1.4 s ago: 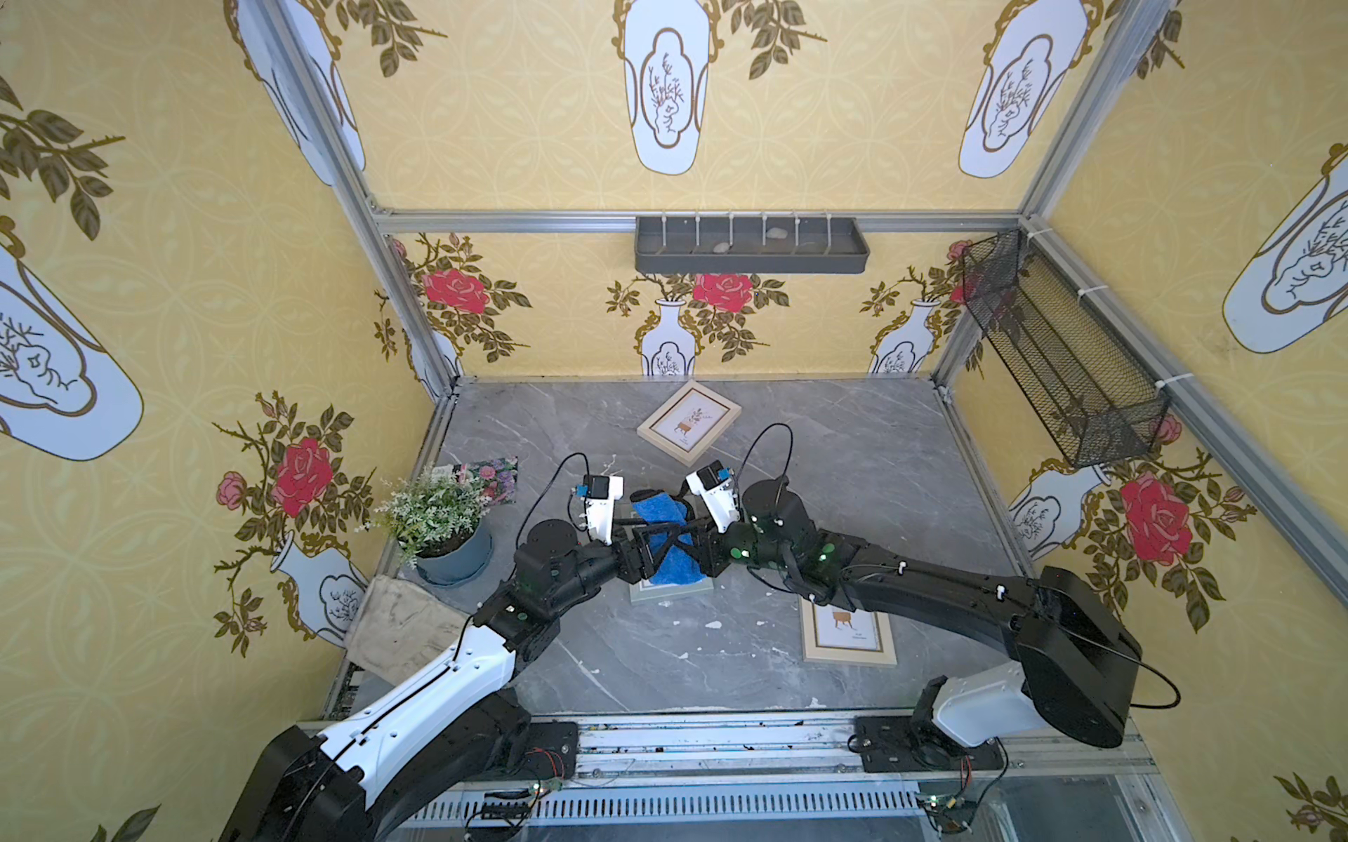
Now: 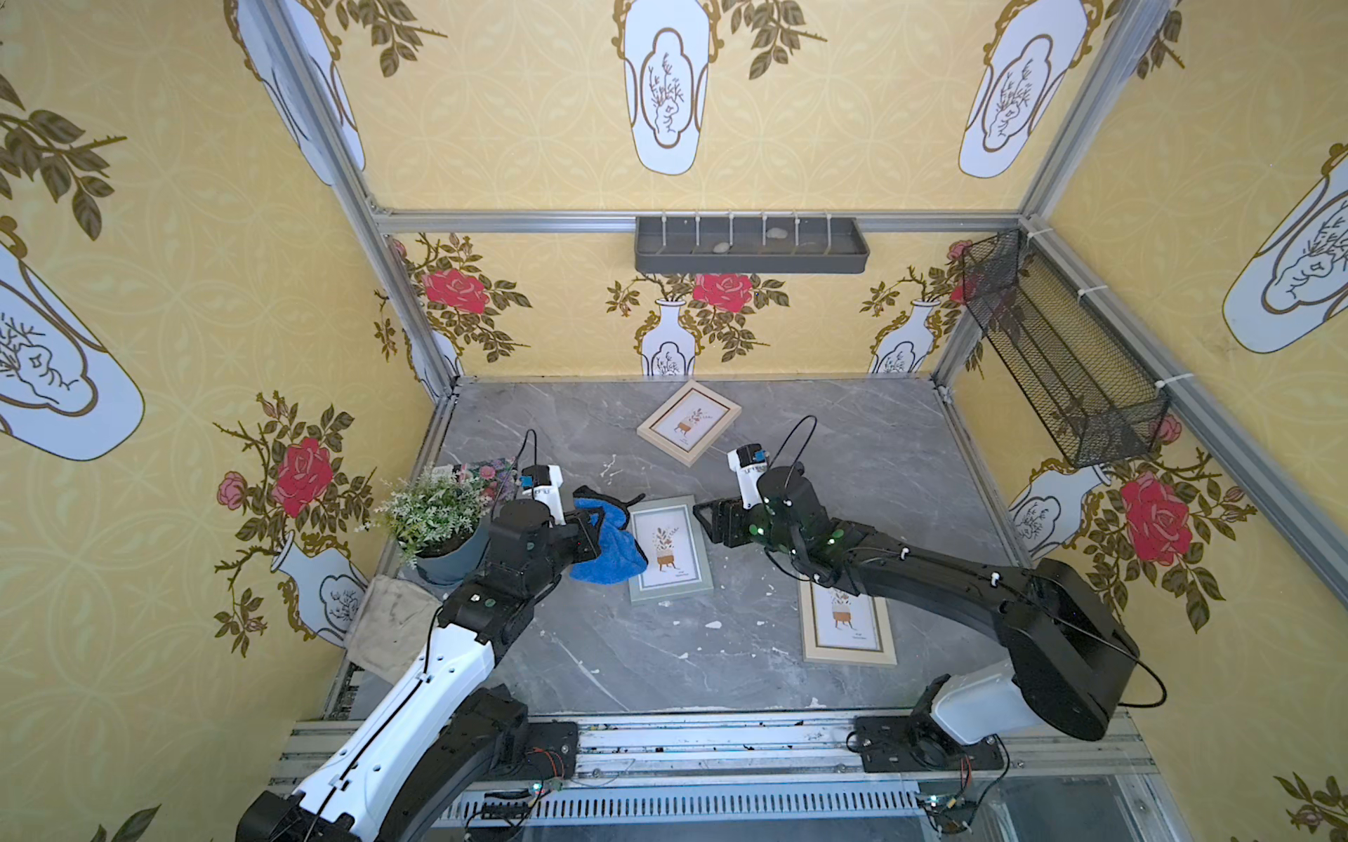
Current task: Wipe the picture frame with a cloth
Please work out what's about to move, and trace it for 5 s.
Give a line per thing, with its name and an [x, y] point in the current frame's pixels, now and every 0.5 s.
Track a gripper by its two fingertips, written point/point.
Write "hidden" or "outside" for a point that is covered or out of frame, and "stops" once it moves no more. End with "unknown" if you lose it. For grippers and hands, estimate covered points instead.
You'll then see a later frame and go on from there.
blue cloth: [609, 539] [618, 539] [627, 539] [635, 539] [643, 535] [635, 525] [642, 523] [651, 525] stops
robot's left gripper: [599, 511]/[602, 510] [559, 538]/[563, 536] [585, 512]/[589, 510] [650, 508]/[653, 507] [617, 506]/[620, 504] [643, 496]/[647, 495] [658, 492]/[661, 491] [636, 493]/[662, 486] [629, 515]/[674, 506] [638, 521]/[664, 517] [622, 505]/[625, 504]
robot's right gripper: [693, 510]/[720, 504] [693, 534]/[721, 536] [686, 568]/[709, 567] [685, 567]/[695, 566] stops

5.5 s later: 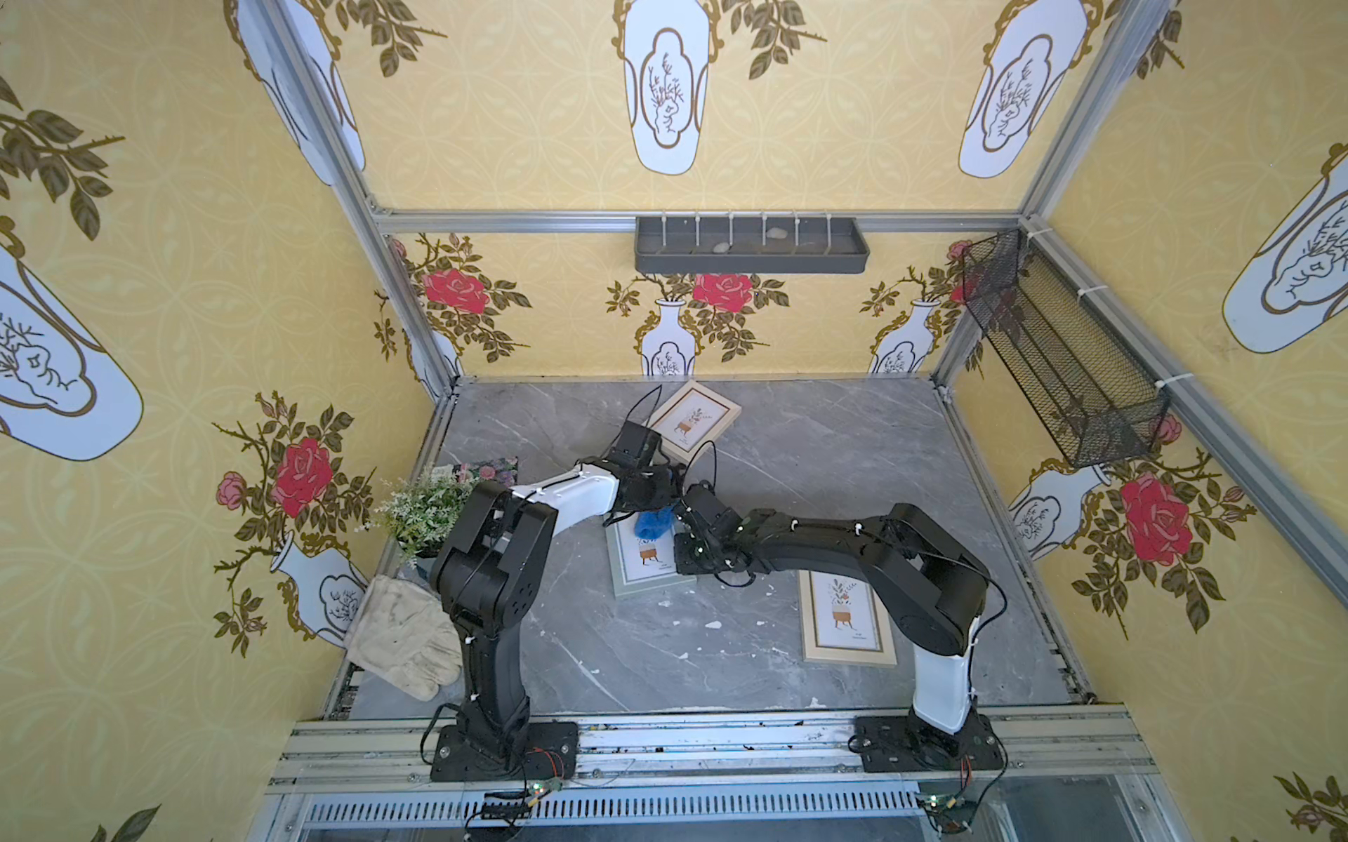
blue cloth: [655, 518] [655, 530] [632, 552] [634, 554] [628, 560] [634, 567] [648, 574] [640, 578] [632, 578] [629, 563] [623, 539]
robot's left gripper: [655, 495]/[658, 495] [654, 509]/[657, 509] [624, 534]/[627, 533] [630, 537]/[634, 536] [649, 548]/[652, 548] [636, 557]/[640, 557] [635, 563]/[639, 562] [631, 565]/[635, 564] [657, 561]/[661, 560] [618, 555]/[621, 553] [621, 524]/[625, 522]

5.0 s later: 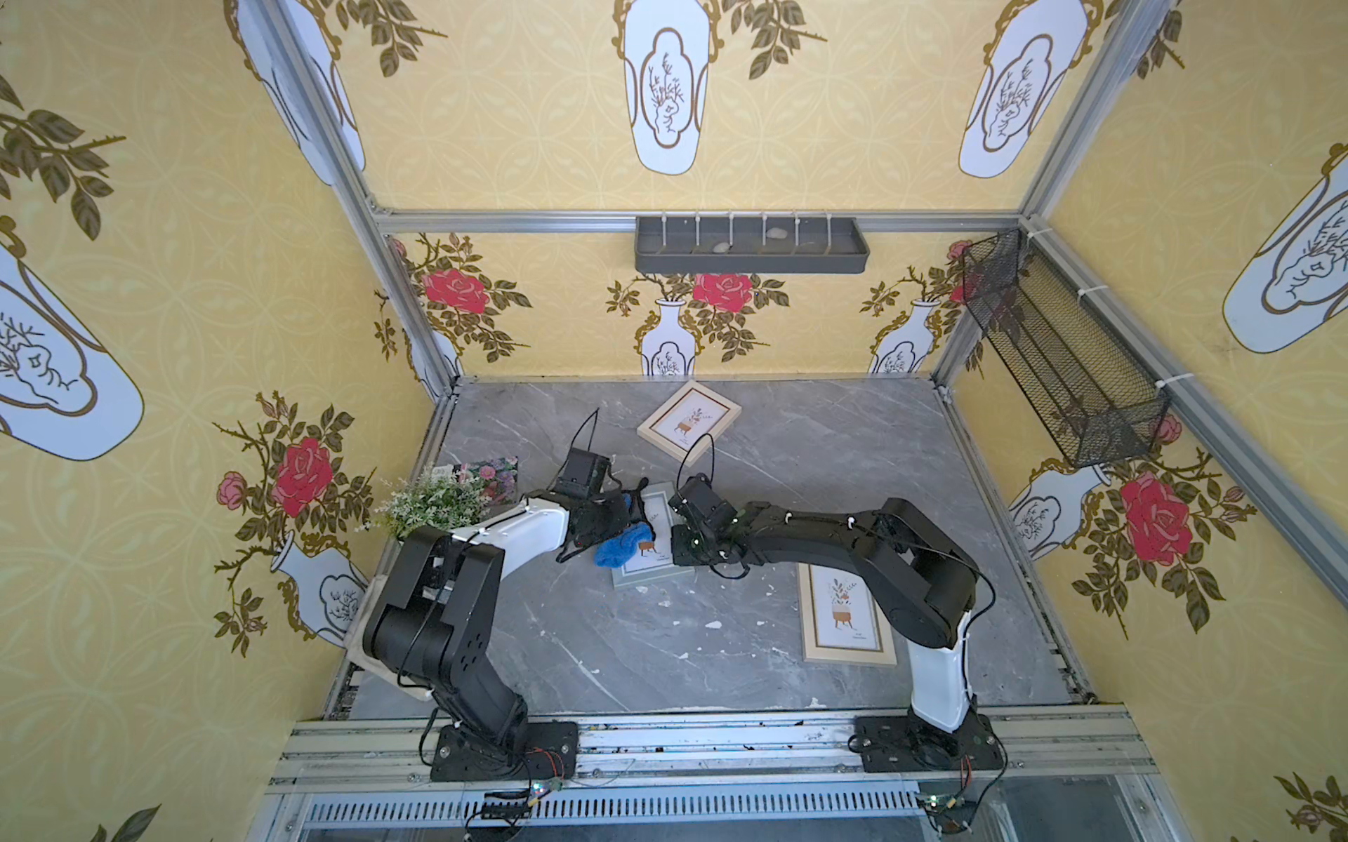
blue cloth: [623, 539] [626, 544] [626, 542] [623, 525] [627, 537] [633, 561] [634, 563] [634, 558] [641, 563] [650, 543] [647, 523]
robot's left gripper: [621, 524]/[625, 522] [628, 535]/[631, 533] [632, 555]/[636, 554] [620, 504]/[623, 503] [630, 543]/[633, 542] [631, 546]/[634, 544] [664, 549]/[668, 547] [592, 537]/[596, 536] [645, 552]/[649, 550] [661, 540]/[665, 539] [634, 498]/[637, 496]

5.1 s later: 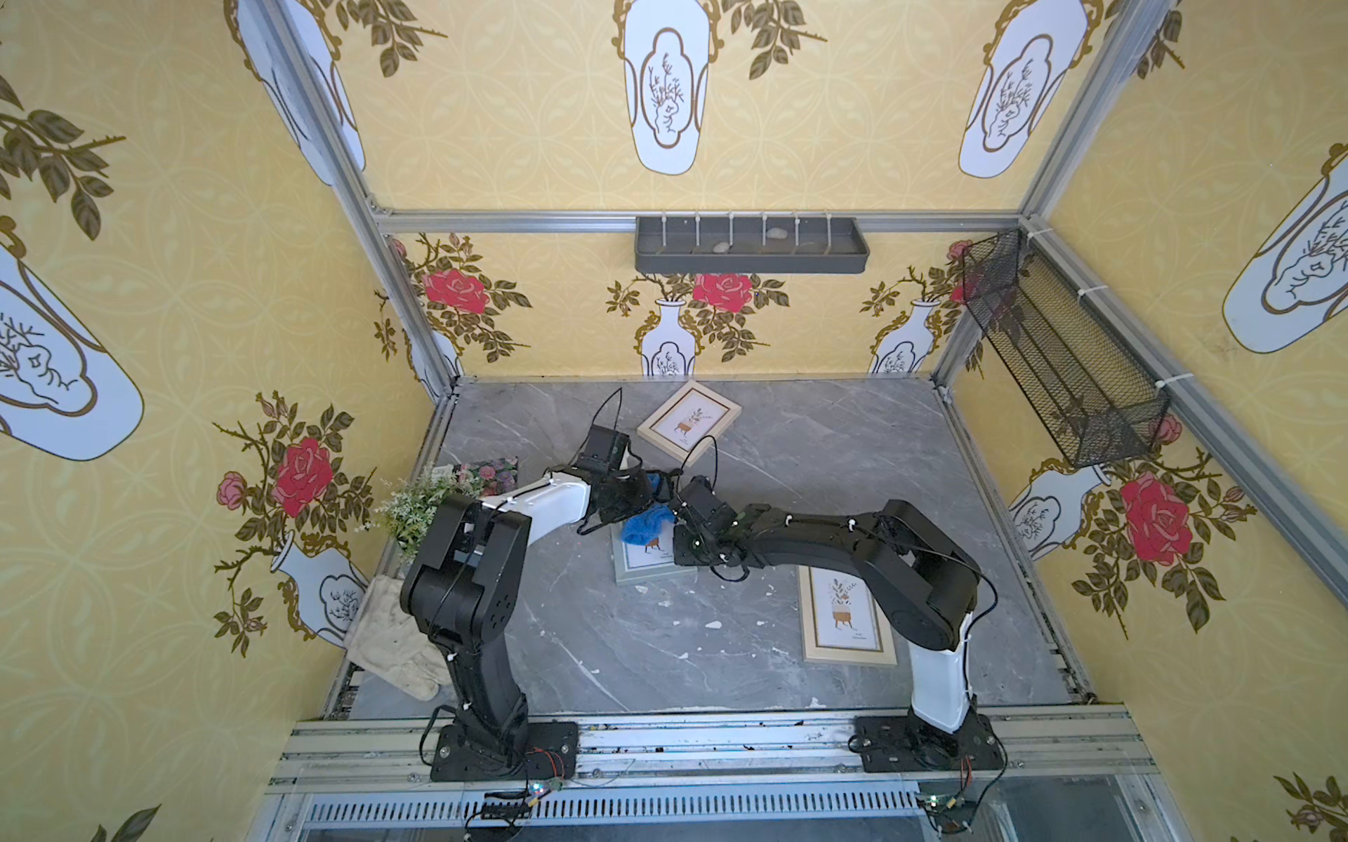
blue cloth: [647, 520] [635, 512] [642, 511] [650, 514] [638, 535] [640, 548] [643, 553] [650, 562] [653, 544] [619, 509] [653, 509]
robot's left gripper: [647, 500]/[650, 498] [659, 496]/[662, 494] [648, 479]/[652, 478] [646, 496]/[650, 494] [636, 530]/[639, 528] [632, 503]/[635, 501] [645, 548]/[648, 547] [644, 559]/[647, 558] [673, 539]/[676, 537] [614, 493]/[617, 491] [654, 491]/[657, 490]

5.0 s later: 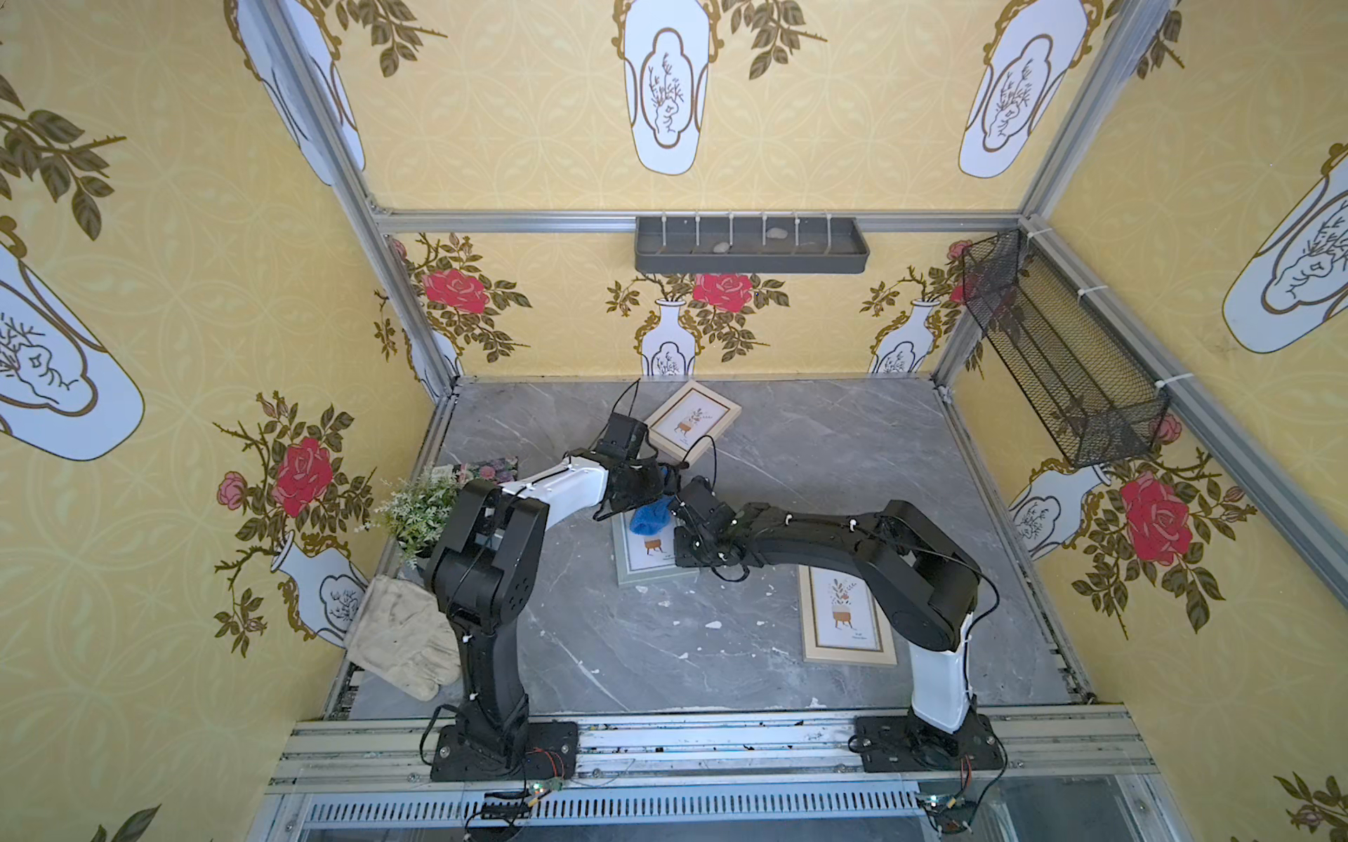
blue cloth: [653, 509] [611, 505] [645, 514] [626, 512] [634, 526] [648, 553] [645, 559] [612, 550] [589, 542] [588, 541] [609, 535]
grey-green picture frame: [653, 535] [653, 535] [653, 535] [653, 535] [653, 535] [653, 535] [653, 535] [650, 535] [649, 504] [644, 480] [647, 480]
robot's left gripper: [654, 491]/[657, 490] [606, 490]/[609, 488] [662, 493]/[666, 492] [608, 497]/[612, 495] [645, 514]/[649, 513] [633, 542]/[636, 540] [630, 538]/[633, 537] [619, 545]/[622, 543] [578, 529]/[581, 528] [587, 530]/[591, 529] [609, 524]/[612, 523]
robot's right gripper: [683, 551]/[692, 551] [684, 551]/[693, 551] [684, 551]/[693, 551] [683, 551]/[692, 551] [683, 552]/[692, 551] [684, 552]/[692, 552] [684, 552]/[693, 552] [679, 553]/[688, 553] [679, 526]/[687, 526] [671, 492]/[684, 493] [676, 475]/[712, 480]

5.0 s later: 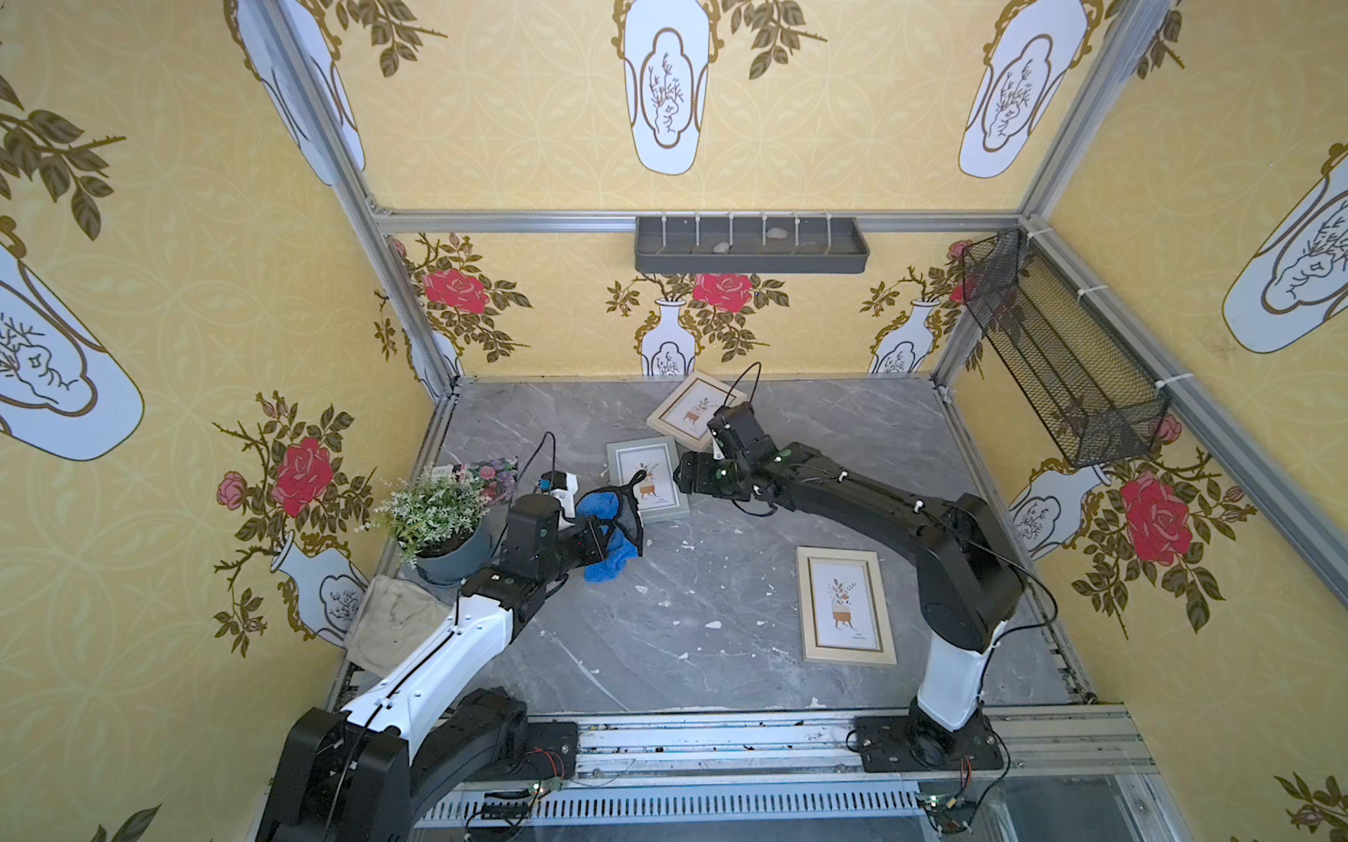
blue cloth: [609, 535] [647, 519] [693, 512] [708, 512] [784, 524] [810, 594] [823, 633] [811, 622] [784, 599] [771, 585] [765, 577]
beige picture frame: [845, 604] [845, 604] [845, 604] [845, 604] [845, 604] [845, 604] [845, 605] [835, 599] [805, 577] [785, 560] [769, 545]
robot's left gripper: [609, 524]/[612, 523] [657, 507]/[660, 507] [702, 502]/[705, 503] [695, 502]/[716, 509] [613, 499]/[656, 496] [607, 515]/[650, 507] [612, 524]/[652, 517] [623, 546]/[660, 539] [641, 541]/[677, 535] [661, 552]/[697, 550] [702, 543]/[732, 544]
robot's right gripper: [676, 475]/[712, 480] [691, 494]/[720, 502] [683, 491]/[701, 495] [698, 484]/[699, 484] [782, 498]/[784, 499] [831, 595]/[834, 596] [818, 608]/[821, 609] [816, 603]/[819, 603] [790, 568]/[792, 569] [740, 516]/[743, 517] [769, 526]/[772, 527]

